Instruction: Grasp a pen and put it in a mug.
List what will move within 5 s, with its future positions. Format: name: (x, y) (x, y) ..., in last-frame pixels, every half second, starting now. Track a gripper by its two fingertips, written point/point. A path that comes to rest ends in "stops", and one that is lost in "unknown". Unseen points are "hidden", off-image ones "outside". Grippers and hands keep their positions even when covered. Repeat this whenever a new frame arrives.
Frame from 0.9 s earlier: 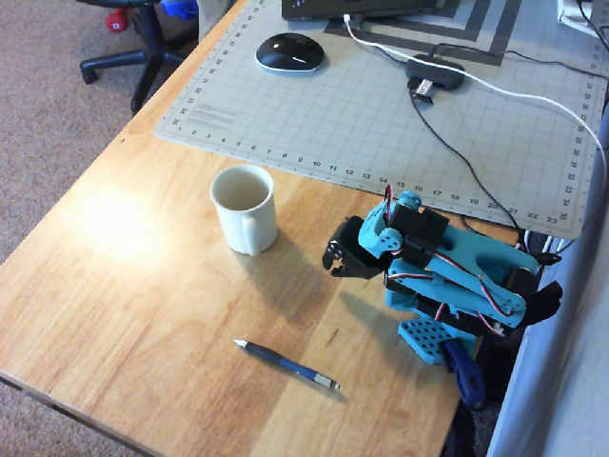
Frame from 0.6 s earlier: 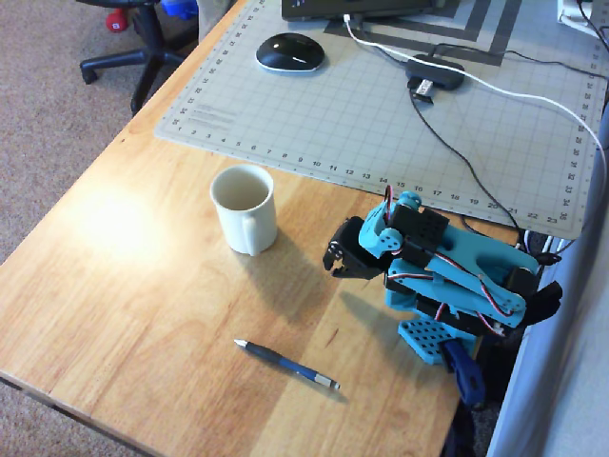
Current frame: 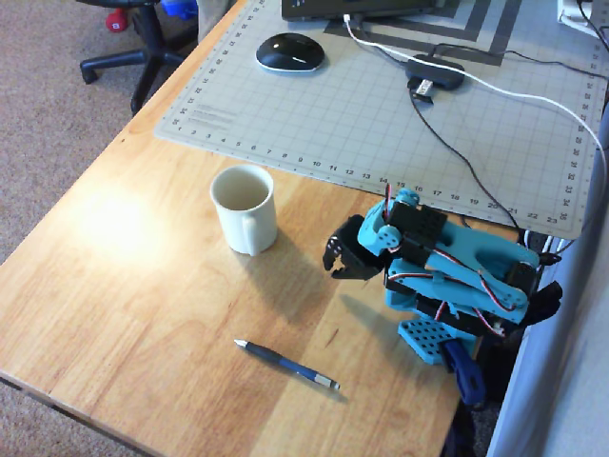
blue and black pen: (287, 365) (287, 365) (287, 365) (286, 365) (285, 366) (277, 369) (263, 373) (212, 330) (178, 244) (198, 125) (228, 138)
gripper: (333, 273)/(333, 273) (308, 295)/(301, 273) (310, 352)/(320, 320) (290, 375)/(307, 343) (267, 393)/(285, 364) (261, 381)/(263, 377) (253, 378)/(256, 375) (215, 354)/(216, 350) (152, 245)/(153, 240) (191, 109)/(194, 106) (225, 133)/(228, 130)

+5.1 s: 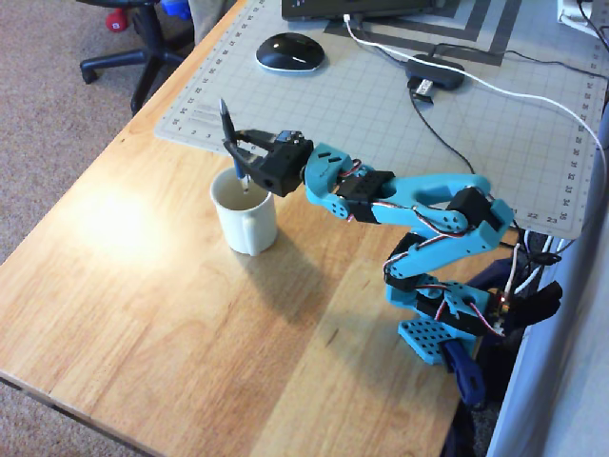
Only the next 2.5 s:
blue and black pen: (233, 146) (234, 185) hidden (247, 189) stops
gripper: (225, 140)/(228, 137) (218, 154)/(231, 138) (211, 147)/(217, 136) (237, 166)/(237, 159) (305, 221)/(300, 215) (324, 251)/(319, 246)

